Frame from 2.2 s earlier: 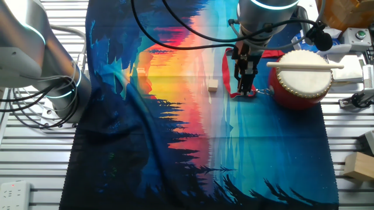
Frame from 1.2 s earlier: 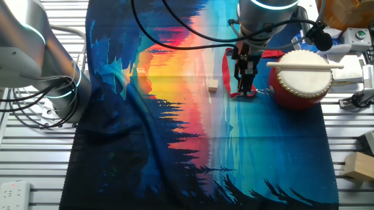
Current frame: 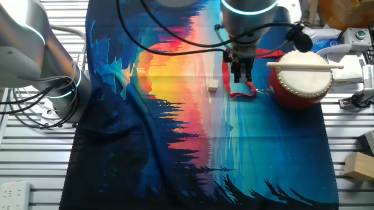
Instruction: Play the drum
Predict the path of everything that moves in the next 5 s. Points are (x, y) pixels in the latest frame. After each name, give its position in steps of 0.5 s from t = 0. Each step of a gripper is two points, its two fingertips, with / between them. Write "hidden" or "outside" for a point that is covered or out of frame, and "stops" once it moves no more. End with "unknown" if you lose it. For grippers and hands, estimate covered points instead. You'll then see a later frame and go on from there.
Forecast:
gripper: (238, 75)/(239, 81) (239, 78)/(239, 78) (241, 78)/(241, 78) (271, 67)/(271, 67) (294, 62)/(294, 62) (290, 62)/(291, 67) (285, 58)/(285, 63) (281, 56)/(281, 61) (279, 50)/(280, 61) (268, 58)/(270, 69) (266, 63)/(268, 68)

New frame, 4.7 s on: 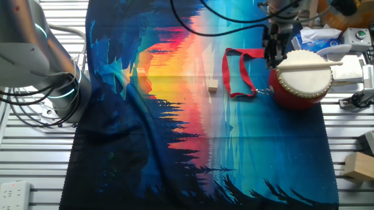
gripper: (266, 60)/(269, 69) (266, 63)/(268, 68) (270, 64)/(272, 69) (278, 63)/(280, 68) (278, 65)/(279, 71) (277, 65)/(279, 70) (277, 65)/(279, 70) (277, 64)/(278, 69) (276, 64)/(278, 70) stops

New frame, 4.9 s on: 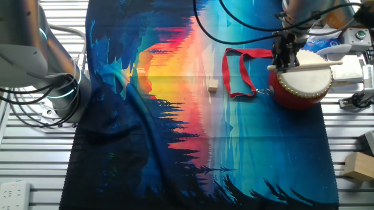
wooden drumstick: (305, 65) (306, 64) (300, 61) (289, 58) (284, 59) (281, 64) (278, 67) (276, 69) stops
gripper: (275, 67)/(277, 72) (276, 67)/(277, 71) (277, 54)/(277, 57) (257, 54)/(258, 57) (250, 59)/(250, 62) (248, 63)/(248, 66) (245, 67)/(246, 70) (245, 67)/(245, 70) (245, 66)/(245, 70) (245, 67)/(245, 70) (246, 71)/(246, 75)

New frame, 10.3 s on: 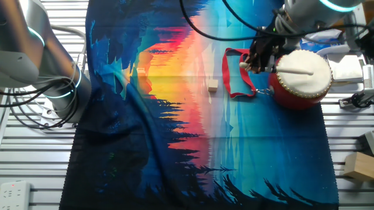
wooden drumstick: (277, 69) (278, 73) (280, 69) (279, 69) (279, 69) (279, 69) (279, 69) (276, 71) (275, 75) (275, 80) (276, 80)
gripper: (248, 66)/(248, 70) (247, 71)/(248, 74) (249, 66)/(249, 70) (248, 66)/(249, 70) (248, 66)/(248, 70) (249, 66)/(249, 70) (248, 67)/(248, 71) (242, 71)/(242, 74) (242, 75)/(242, 79) stops

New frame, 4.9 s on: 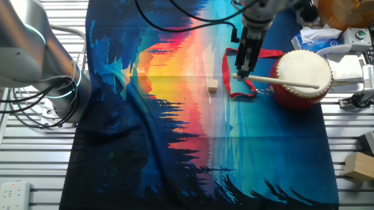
wooden drumstick: (276, 81) (276, 76) (273, 70) (269, 64) (268, 63) (271, 67) (272, 70) (270, 65) (268, 46) (265, 38) (259, 46)
gripper: (242, 76)/(241, 79) (242, 77)/(242, 79) (241, 77)/(242, 79) (240, 76)/(243, 79) (240, 76)/(242, 79) (240, 75)/(242, 79) (241, 76)/(242, 79) (239, 71)/(240, 74) (238, 53)/(239, 56) (236, 43)/(237, 46) (229, 50)/(230, 53)

